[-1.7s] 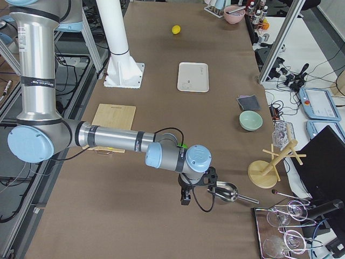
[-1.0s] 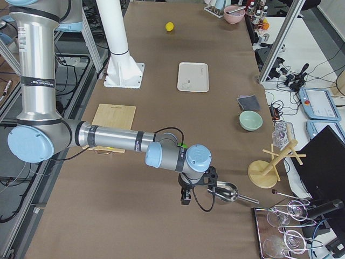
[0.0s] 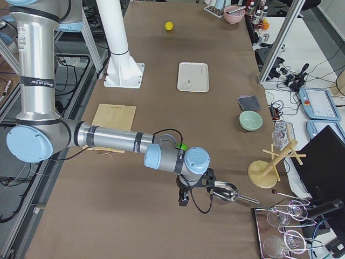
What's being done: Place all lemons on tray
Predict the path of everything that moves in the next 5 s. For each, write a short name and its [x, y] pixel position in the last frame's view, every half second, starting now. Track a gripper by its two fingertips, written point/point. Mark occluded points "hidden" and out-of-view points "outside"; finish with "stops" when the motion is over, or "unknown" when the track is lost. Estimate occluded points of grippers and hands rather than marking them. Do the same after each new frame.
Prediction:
robot's left gripper: [197, 2]/[196, 5] [187, 8]/[188, 10] [177, 11]/[181, 14] [174, 12]/[179, 14] [176, 16]/[178, 20] [179, 17]/[176, 20] [175, 16]/[169, 18] [174, 20]/[166, 20] [175, 24]/[166, 24] [175, 25]/[166, 25] [173, 26]/[165, 26]

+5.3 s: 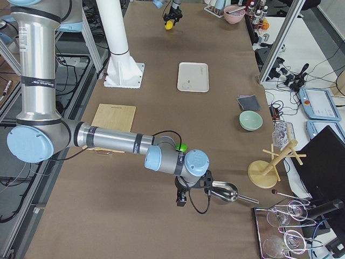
yellow lemon: [169, 25] [169, 25] [170, 26] [176, 30] [185, 34] [191, 39] [193, 48] [195, 58] [197, 65] stops
robot's left gripper: [172, 27]/[165, 26] [171, 28]/[165, 27] [170, 30]/[164, 28] [179, 32]/[173, 32] [187, 35]/[183, 36] [194, 41]/[192, 43] [195, 53]/[196, 56] [195, 62]/[198, 65] [195, 62]/[199, 64] [204, 49]/[209, 50] [208, 33]/[210, 35]
robot's right gripper: [179, 181]/[178, 201] [178, 181]/[178, 201] [179, 181]/[178, 201] [179, 181]/[179, 200] [179, 181]/[179, 200] [180, 180]/[180, 199] [181, 179]/[181, 198] [181, 178]/[181, 198] [181, 178]/[181, 197] [182, 171]/[182, 190] [184, 164]/[185, 183]

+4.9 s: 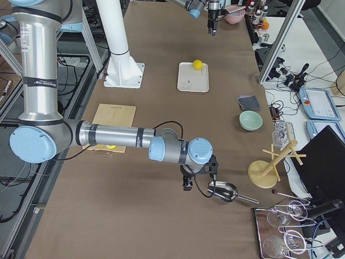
green lemon: hidden hidden hidden [181, 147] [181, 145] [181, 144] [185, 133] [192, 112] [200, 91] [200, 85] [199, 84]
robot's left gripper: [208, 36]/[212, 38] [205, 28]/[205, 31] stops
robot's right gripper: [184, 166]/[185, 185] [184, 156]/[184, 174] [184, 143]/[187, 158] [183, 136]/[187, 150] [179, 140]/[184, 153] [175, 145]/[178, 154] [181, 133]/[184, 140] [190, 108]/[191, 114] [198, 91]/[198, 97] [197, 83]/[196, 88] [198, 79]/[197, 88]

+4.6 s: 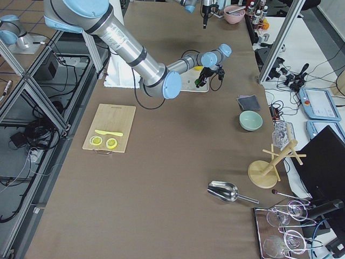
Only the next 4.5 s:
robot's left gripper: [204, 27]/[203, 30] [204, 27]/[203, 30] [206, 23]/[205, 26] [201, 17]/[200, 20] [195, 8]/[196, 11] [194, 5]/[194, 9] [194, 5]/[194, 9] [194, 5]/[195, 9] [196, 5]/[196, 9] [198, 4]/[198, 8]
robot's right gripper: [197, 83]/[196, 88] [199, 79]/[198, 88] [208, 90]/[208, 100] [210, 116]/[212, 128] [199, 145]/[202, 160] [185, 167]/[187, 185] [187, 170]/[186, 188] [189, 166]/[189, 185] [193, 163]/[193, 181] [194, 162]/[194, 180]

